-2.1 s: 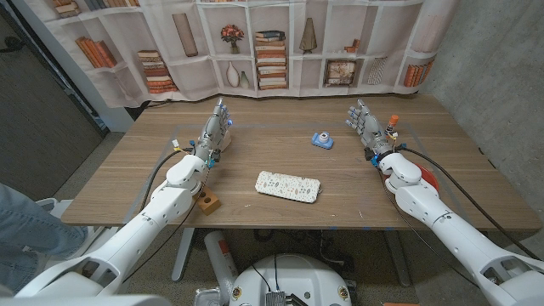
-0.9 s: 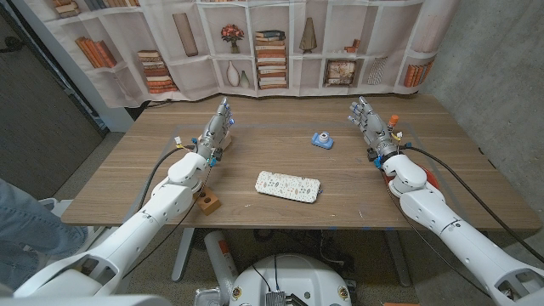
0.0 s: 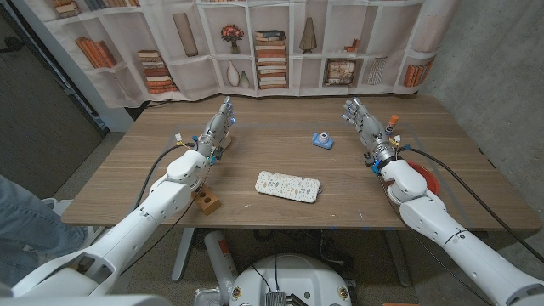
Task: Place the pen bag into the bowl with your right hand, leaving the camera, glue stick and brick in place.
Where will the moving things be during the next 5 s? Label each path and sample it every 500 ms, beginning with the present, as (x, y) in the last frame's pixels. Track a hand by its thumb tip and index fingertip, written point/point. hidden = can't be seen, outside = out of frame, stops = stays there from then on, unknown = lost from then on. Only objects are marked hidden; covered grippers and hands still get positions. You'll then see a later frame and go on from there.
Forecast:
right robot hand: (357, 112)/(354, 98) (356, 114)/(354, 99) (355, 115)/(352, 101) (354, 116)/(350, 103) (353, 117)/(348, 105) (350, 119)/(346, 107) (347, 120)/(342, 108) (343, 120)/(339, 109) (338, 121)/(335, 111) (333, 125)/(331, 113) (329, 128)/(328, 115)

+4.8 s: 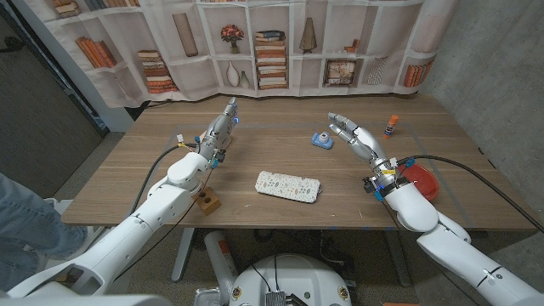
right robot hand: (331, 127)/(329, 114) (326, 131)/(326, 117) (322, 134)/(325, 119) (319, 137)/(321, 121) (316, 140)/(319, 122) (312, 143)/(315, 124) (308, 149)/(312, 128) (305, 153)/(308, 130) (301, 158)/(304, 133) (298, 164)/(301, 137) (296, 169)/(299, 139)

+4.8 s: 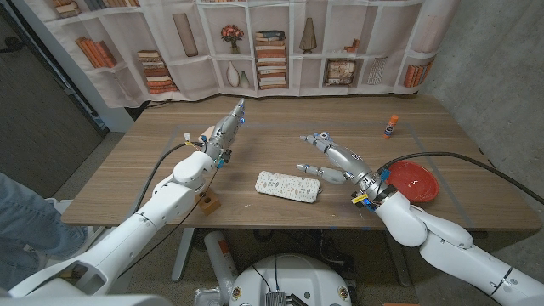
right robot hand: (297, 167)/(300, 138) (295, 173)/(298, 141) (293, 175)/(296, 143) (291, 177)/(293, 143) (290, 179)/(291, 144) (289, 182)/(291, 146) (289, 185)/(291, 149) (289, 188)/(291, 152) (291, 191)/(293, 155) (292, 195)/(294, 159) (292, 198)/(295, 162)

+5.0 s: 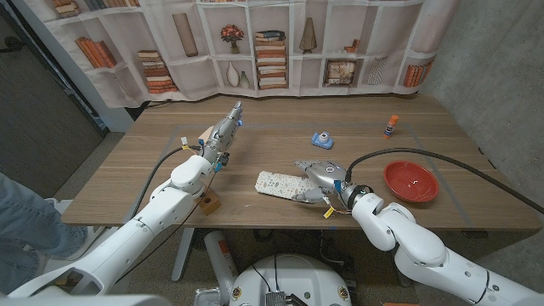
white patterned pen bag: (288, 187) (288, 187) (288, 187) (288, 187) (288, 187) (289, 186) (290, 185) (291, 184) (293, 181) stops
left robot hand: (235, 110)/(240, 101) (236, 110)/(241, 102) (237, 111)/(242, 102) (237, 112)/(242, 103) (237, 113)/(242, 104) (238, 114)/(243, 105) (241, 114)/(246, 105) (241, 116)/(246, 107) (243, 116)/(248, 107) stops
right robot hand: (292, 198)/(295, 162) (293, 200)/(296, 166) (294, 201)/(298, 169) (295, 202)/(299, 172) (296, 202)/(299, 173) (296, 201)/(300, 176) (297, 197)/(301, 177) (300, 189)/(302, 178) (302, 185)/(304, 176) (304, 183)/(306, 174) (304, 181)/(307, 171)

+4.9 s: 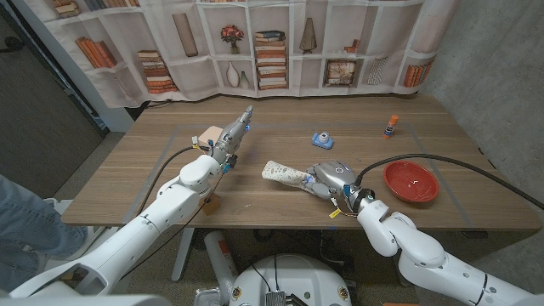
white patterned pen bag: (293, 178) (293, 175) (295, 171) (298, 167) (303, 162) (308, 157) (314, 152) (319, 149) (324, 149) (333, 148) (344, 148)
right robot hand: (304, 181)/(307, 172) (305, 178)/(308, 169) (307, 175)/(310, 165) (310, 170)/(314, 161) (315, 166)/(319, 157) (320, 162)/(325, 153) (326, 158)/(331, 149) (333, 156)/(337, 147) (338, 155)/(342, 146) (347, 155)/(352, 145) (358, 154)/(364, 145)

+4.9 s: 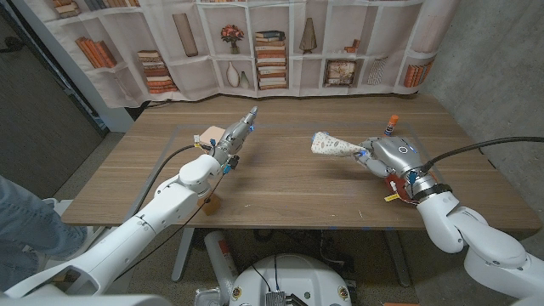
white patterned pen bag: (342, 148) (352, 148) (361, 147) (370, 148) (380, 150) (390, 152) (397, 156) (400, 161) (403, 165) (404, 167) (408, 168)
left robot hand: (252, 115)/(257, 106) (254, 113)/(259, 105) (256, 111)/(261, 103) (257, 110)/(262, 101) (257, 110)/(262, 101) (256, 110)/(261, 101) (257, 109)/(262, 100) (258, 109)/(264, 100) stops
right robot hand: (356, 154)/(361, 145) (367, 155)/(373, 146) (377, 156)/(382, 146) (386, 157)/(392, 148) (396, 160)/(403, 151) (407, 163)/(414, 155) (412, 168)/(420, 159) (415, 173)/(423, 163) (417, 177)/(426, 167) (415, 180)/(424, 170) (415, 182)/(424, 173)

